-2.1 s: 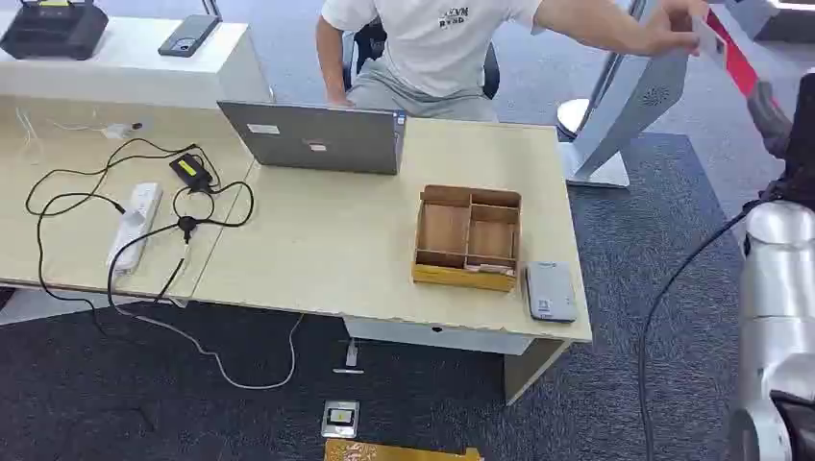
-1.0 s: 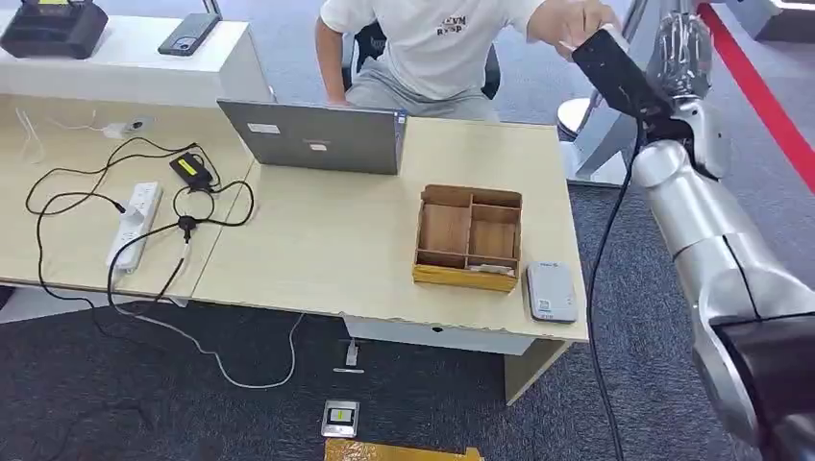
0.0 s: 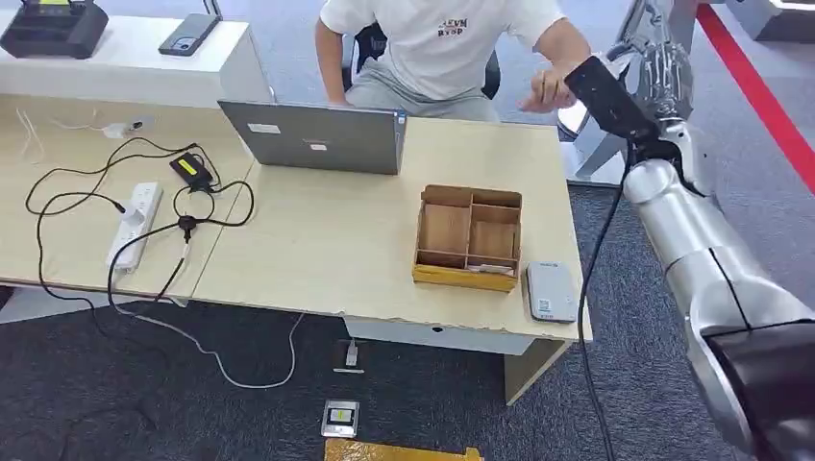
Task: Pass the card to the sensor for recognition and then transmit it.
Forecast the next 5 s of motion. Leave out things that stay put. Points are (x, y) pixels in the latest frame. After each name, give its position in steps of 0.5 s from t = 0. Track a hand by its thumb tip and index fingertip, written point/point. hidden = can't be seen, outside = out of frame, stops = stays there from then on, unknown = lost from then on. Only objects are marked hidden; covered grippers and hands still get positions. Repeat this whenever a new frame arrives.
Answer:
white printed card: (620, 64) (609, 162) (579, 218) (564, 250) (569, 264) (570, 280) (573, 288) (574, 288) (609, 197) (620, 71) (574, 61)
right robot hand: (611, 70)/(609, 55) (600, 170)/(596, 158) (571, 224)/(568, 213) (554, 256)/(551, 245) (559, 270)/(558, 259) (562, 285)/(560, 274) (564, 293)/(563, 281) (565, 293)/(564, 281) (599, 204)/(596, 191) (610, 78)/(607, 64) (567, 70)/(564, 55)
human hand on the left: (521, 107)/(539, 102) (518, 167)/(526, 176) (516, 180)/(521, 193) (514, 180)/(521, 194) (516, 180)/(521, 192) (516, 180)/(521, 192) (514, 180)/(520, 192) (514, 180)/(520, 194) (511, 172)/(521, 183) (535, 84)/(551, 102) (527, 90)/(554, 79)

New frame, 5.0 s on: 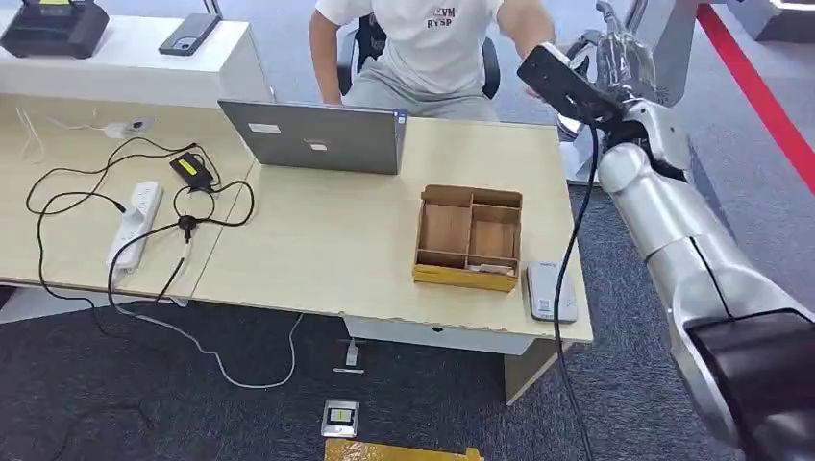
white printed card: (574, 61) (528, 113) (500, 144) hidden (526, 160) stops
right robot hand: (567, 70)/(564, 55) (535, 94)/(551, 44) (510, 140)/(536, 73) (499, 215)/(521, 153) (497, 260)/(520, 197) (479, 268)/(511, 204) (482, 271)/(500, 213) (482, 272)/(491, 219) (476, 270)/(487, 221) stops
human hand on the left: (527, 90)/(554, 79) (511, 119)/(526, 120) (509, 138)/(519, 148) (529, 147)/(540, 162) (536, 166)/(546, 182) stops

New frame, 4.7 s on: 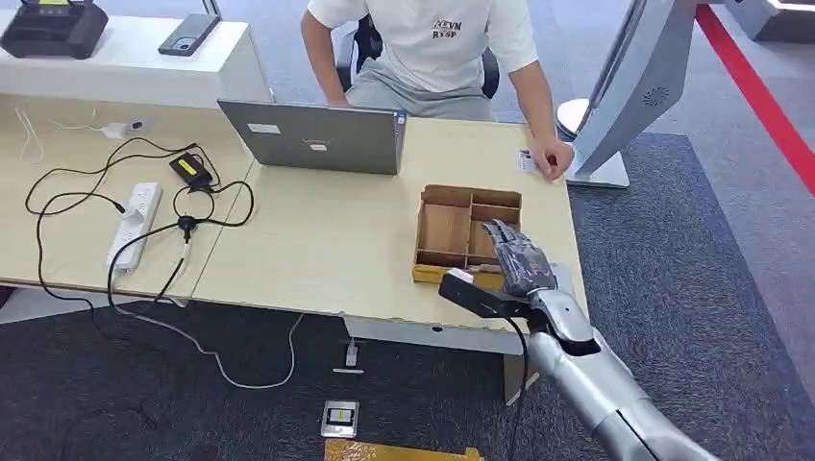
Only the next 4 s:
small white card: (489, 269) (489, 269) (489, 269) hidden hidden hidden (530, 79) hidden hidden
right robot hand: (472, 269)/(483, 224) (475, 269)/(486, 228) (480, 271)/(486, 259) (482, 279)/(484, 268) (498, 220)/(499, 207) (518, 145)/(518, 128) (526, 87)/(527, 66) (510, 97)/(523, 39) (497, 106)/(520, 17)
human hand on the left: (537, 164)/(549, 178) (537, 164)/(549, 178) (537, 164)/(549, 178) (537, 164)/(549, 179) (531, 139)/(545, 152) (523, 107)/(539, 117) (511, 83)/(527, 92) (494, 115)/(509, 124) (480, 141)/(494, 150)

